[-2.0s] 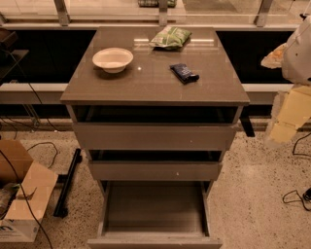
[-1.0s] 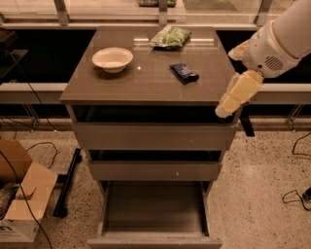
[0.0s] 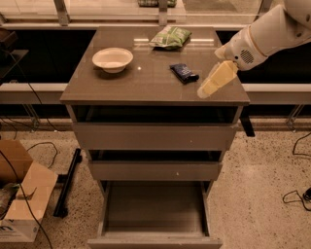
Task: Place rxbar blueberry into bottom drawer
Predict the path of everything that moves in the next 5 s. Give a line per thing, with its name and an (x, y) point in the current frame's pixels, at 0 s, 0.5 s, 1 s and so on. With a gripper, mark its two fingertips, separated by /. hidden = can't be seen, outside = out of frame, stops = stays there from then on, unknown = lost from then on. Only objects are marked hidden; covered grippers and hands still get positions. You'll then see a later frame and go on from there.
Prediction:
dark blue rxbar blueberry: (184, 73) (184, 73) (184, 73) (184, 73) (184, 73) (184, 73) (180, 74) (175, 72) (175, 61) (169, 65) (169, 89)
robot gripper with yellow fingers: (201, 94)/(216, 53) (188, 90)/(208, 52) (175, 86)/(200, 52) (171, 84)/(197, 55) (167, 82)/(194, 59) (169, 82)/(195, 62) (172, 79)/(190, 66) (176, 74)/(184, 65) (176, 64)/(184, 54) (172, 69)/(179, 58) (172, 93)/(178, 80)

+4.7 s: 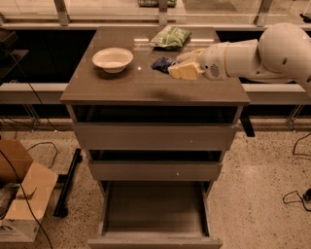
dark blue rxbar blueberry: (168, 67) (169, 100) (171, 142) (166, 165) (166, 177) (168, 182) (167, 188) (168, 199) (169, 206) (172, 212) (173, 217)
robot gripper with yellow fingers: (170, 71)/(178, 59) (173, 104)/(179, 91) (174, 146)/(177, 130) (169, 168)/(174, 155) (168, 178)/(173, 168) (169, 183)/(174, 175) (168, 188)/(173, 180) (167, 198)/(172, 192) (169, 206)/(173, 200) (172, 211)/(176, 207) (171, 215)/(176, 210)

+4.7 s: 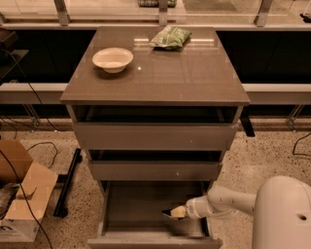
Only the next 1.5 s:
dark blue rxbar blueberry: (173, 214) (173, 219) (174, 223) (174, 227)
robot gripper with yellow fingers: (173, 213)/(177, 209) (171, 216)/(176, 211) (169, 218)/(175, 213) (168, 220)/(175, 214)

